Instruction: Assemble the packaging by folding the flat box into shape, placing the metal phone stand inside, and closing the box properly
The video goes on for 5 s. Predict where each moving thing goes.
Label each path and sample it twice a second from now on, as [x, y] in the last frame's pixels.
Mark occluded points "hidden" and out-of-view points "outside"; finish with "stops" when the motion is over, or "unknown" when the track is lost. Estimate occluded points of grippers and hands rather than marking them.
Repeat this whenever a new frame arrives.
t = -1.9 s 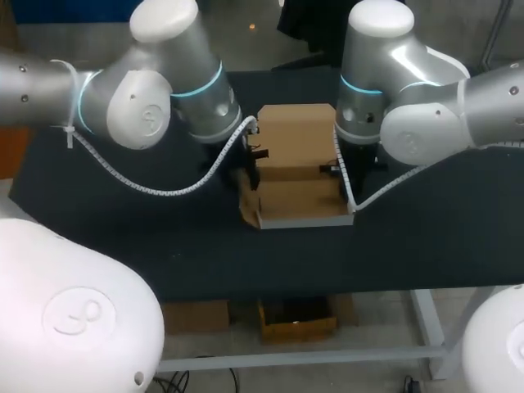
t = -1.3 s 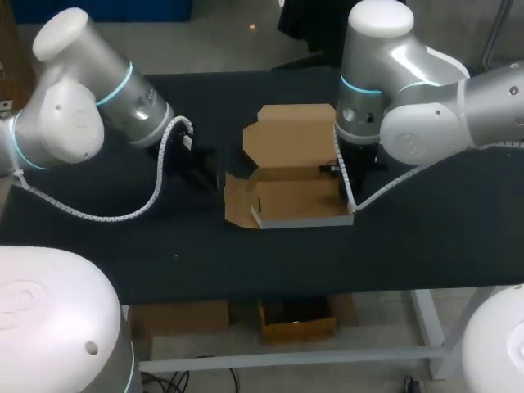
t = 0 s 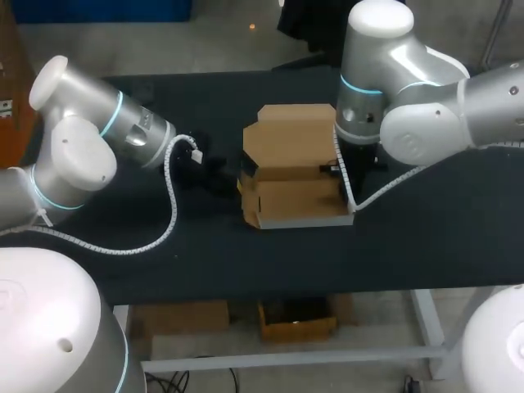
robot's left gripper: [234, 191] [249, 188] [258, 187] [260, 189] [258, 191] [257, 192] [255, 192] [255, 193] [252, 193] stops
robot's right gripper: [352, 196] [352, 196] [352, 196] [352, 196] [352, 196] [352, 196] [352, 196] [351, 196] [347, 189] [369, 183] [394, 186]

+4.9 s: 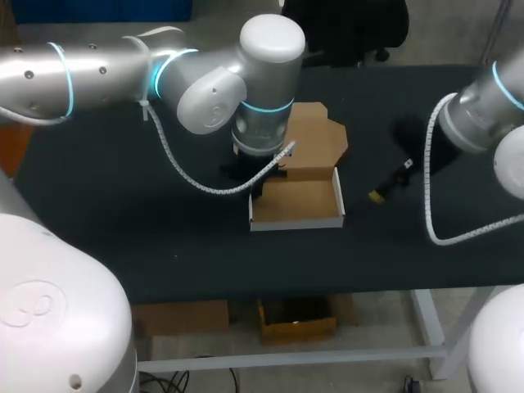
robot's left gripper: [248, 194] [248, 194] [246, 194] [244, 194] [243, 194] [246, 193] [244, 193] [245, 187] [227, 178] [188, 172] [156, 170]
robot's right gripper: [389, 184] [411, 188] [410, 195] [409, 198] [408, 198] [407, 196] [406, 196] [407, 194] [409, 193] [416, 191] [435, 189]

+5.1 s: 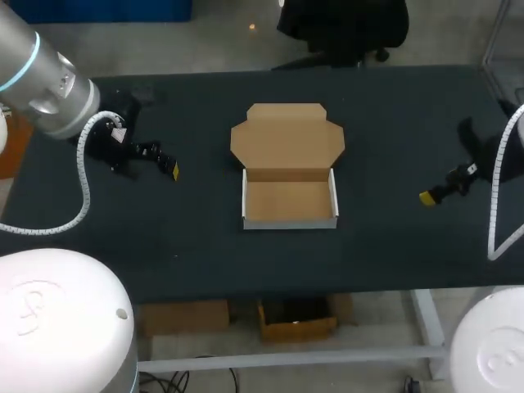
robot's left gripper: [153, 171] [148, 169] [142, 159] [140, 155] [137, 155] [135, 159] [132, 152] [127, 147] [125, 145] [128, 140] [129, 137]
robot's right gripper: [439, 187] [461, 175] [478, 168] stops

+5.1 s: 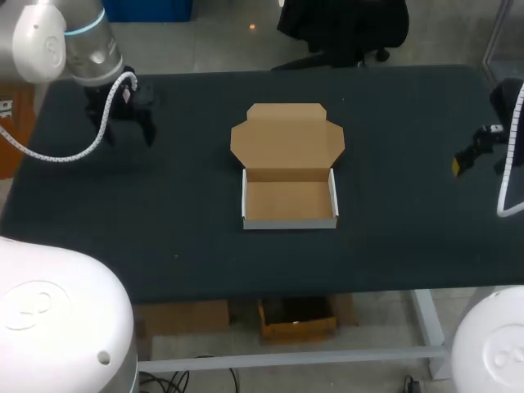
robot's left gripper: [130, 137] [127, 136] [125, 131] [122, 127] [122, 125] [120, 121] [118, 118] [119, 116] [130, 117] [135, 118] [139, 119]

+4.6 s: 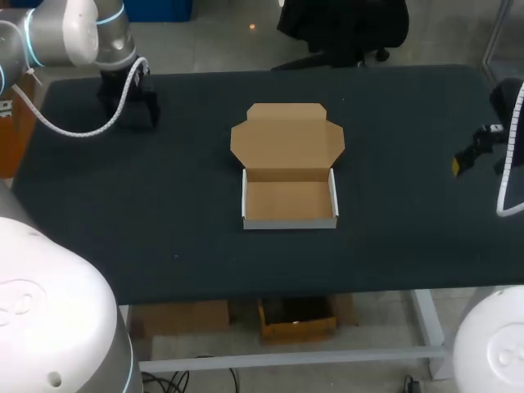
robot's left gripper: [135, 118] [141, 118] [139, 114] [140, 114] [144, 114] [143, 108] [143, 105] [142, 102] [142, 100] stops

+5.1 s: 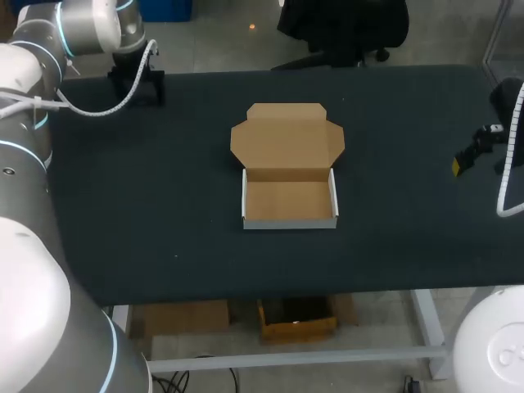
dark metal phone stand: [139, 96] [139, 96] [139, 96] [139, 96] [137, 97] [133, 96] [132, 97] [142, 107] [161, 119] [170, 125] [180, 130]
robot's left gripper: [143, 96] [142, 95] [142, 95] [141, 96] [137, 98] [132, 96] [132, 99] [142, 108] [161, 119] [173, 123] [183, 126]
robot's right gripper: [482, 167] [482, 167] [482, 167] [482, 167] [482, 167] [482, 167] [481, 160] [482, 158] [459, 178] [435, 187] [432, 187]

